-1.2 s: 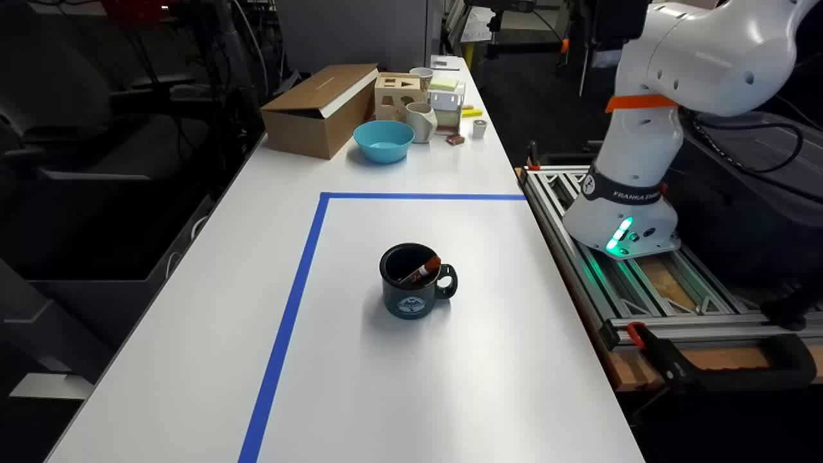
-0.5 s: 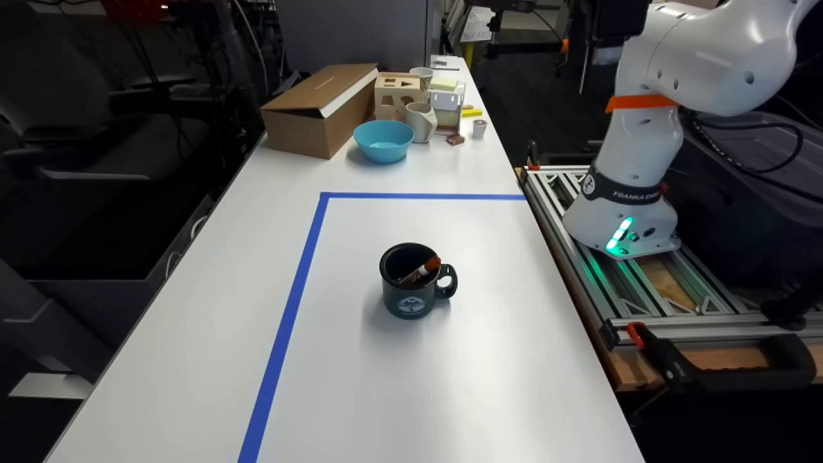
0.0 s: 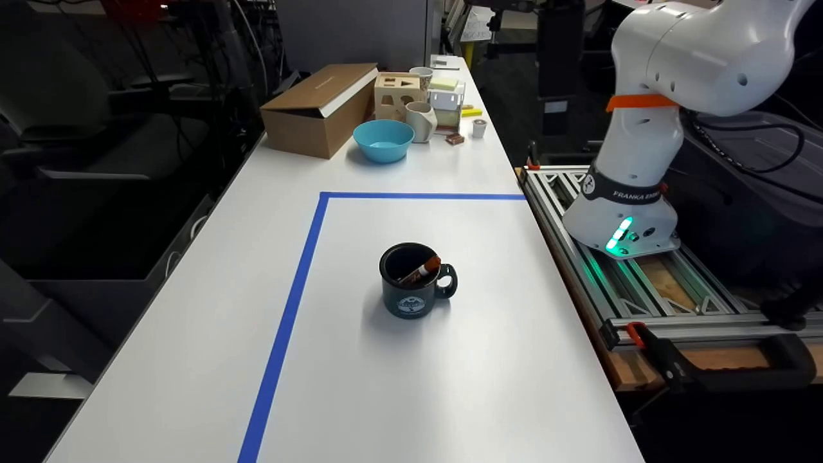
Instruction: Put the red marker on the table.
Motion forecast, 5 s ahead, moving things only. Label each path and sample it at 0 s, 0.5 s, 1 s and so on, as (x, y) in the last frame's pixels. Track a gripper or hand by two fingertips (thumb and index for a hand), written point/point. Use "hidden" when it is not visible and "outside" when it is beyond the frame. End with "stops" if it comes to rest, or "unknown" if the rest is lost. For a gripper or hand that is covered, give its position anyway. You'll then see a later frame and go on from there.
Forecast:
gripper: (551, 92)/(548, 132) (519, 118)/(501, 157) (492, 164)/(463, 204) (455, 194)/(420, 232) (439, 192)/(408, 228) (434, 193)/(403, 229) (431, 201)/(400, 236) (421, 227)/(394, 263) (412, 246)/(394, 275) (408, 260)/(396, 280) (408, 263)/(398, 280)

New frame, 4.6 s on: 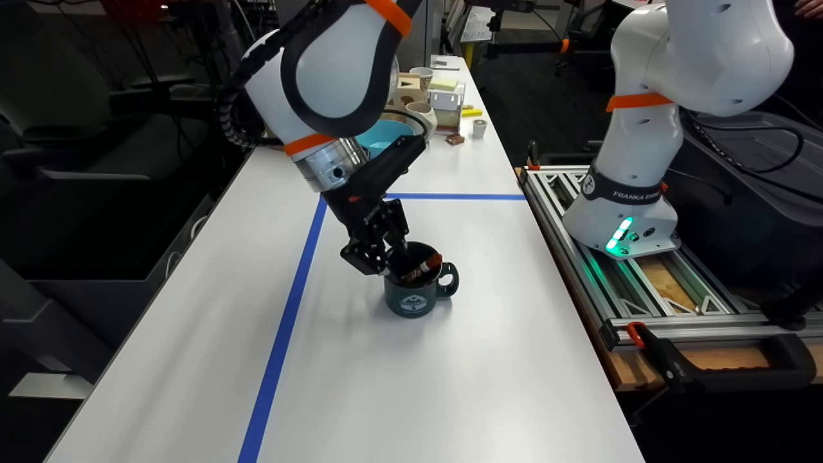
red marker: (419, 271) (418, 269) (418, 270) (418, 271) (418, 271) (418, 271) (419, 270) (413, 256) (394, 222) (379, 234) (365, 246)
human hand: (799, 4)/(796, 13) (799, 4)/(796, 13) (798, 4)/(795, 13) (797, 4)/(795, 13) (796, 5)/(794, 14) (796, 6)/(794, 15) (795, 18)/(794, 32) (790, 51)/(791, 69) (789, 79)/(786, 94) (790, 81)/(789, 96) (792, 82)/(792, 98)
gripper: (408, 262)/(397, 280) (409, 262)/(397, 281) (420, 255)/(409, 276) (420, 241)/(408, 263) (424, 248)/(416, 266) (427, 254)/(420, 272) (428, 264)/(424, 274) (429, 254)/(426, 261) (402, 213)/(398, 219) (370, 225)/(364, 230) (372, 240)/(364, 247)

